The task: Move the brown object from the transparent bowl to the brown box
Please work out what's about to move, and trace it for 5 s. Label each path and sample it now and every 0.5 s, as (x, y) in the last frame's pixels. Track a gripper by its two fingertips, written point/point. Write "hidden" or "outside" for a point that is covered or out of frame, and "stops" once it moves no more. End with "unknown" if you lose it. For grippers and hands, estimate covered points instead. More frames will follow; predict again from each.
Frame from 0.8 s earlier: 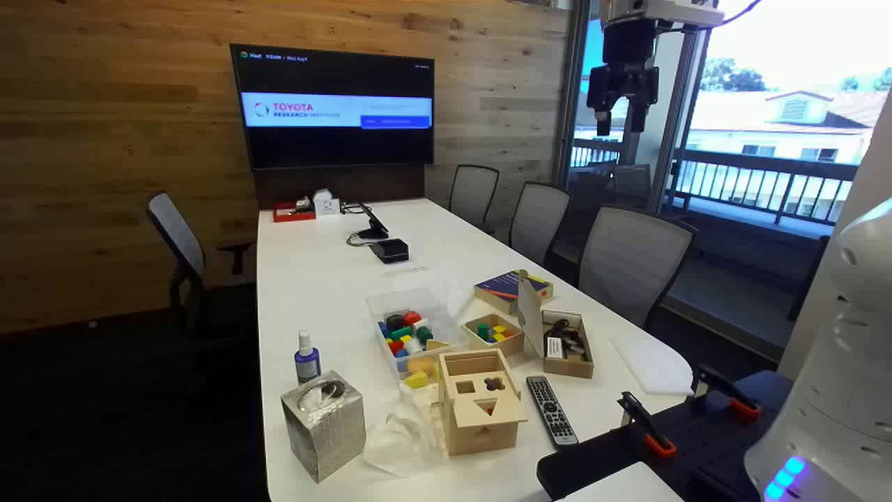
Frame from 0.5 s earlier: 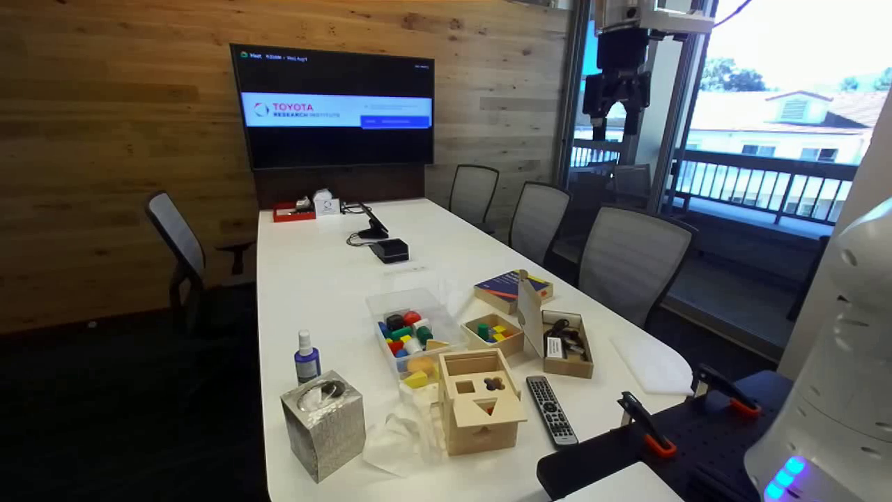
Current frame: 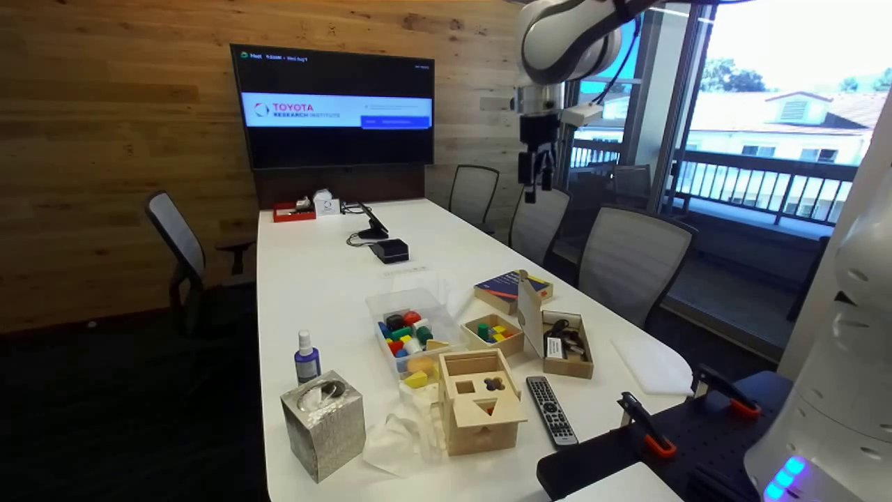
light brown wooden piece: (436, 346) (436, 346) (436, 346) (436, 346) (436, 346) (436, 346) (436, 346) (435, 345) (429, 327) (433, 293) (454, 280)
gripper: (545, 190)/(531, 201) (470, 250)/(463, 267) (452, 298)/(444, 315) (440, 315)/(431, 331) (441, 327)/(433, 342) (442, 335)/(434, 349) (439, 349)/(435, 359) (435, 352)/(435, 354) (429, 333)/(428, 334) (425, 283)/(424, 284) (463, 280)/(461, 282)

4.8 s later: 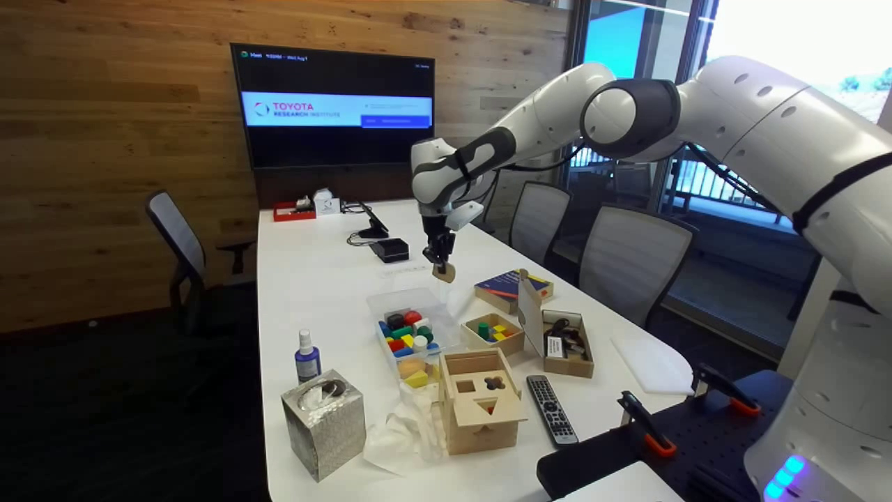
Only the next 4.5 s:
light brown wooden piece: (443, 272) (469, 292) (495, 311) (501, 319) (496, 319) (491, 325) stops
gripper: (443, 272)/(442, 273) (491, 299)/(490, 300) (512, 318)/(510, 320) (505, 318)/(502, 320) (498, 317)/(495, 319) (494, 316)/(486, 321) (499, 306)/(478, 319) (492, 301)/(470, 315) (482, 293)/(463, 305) (510, 265)/(496, 275)

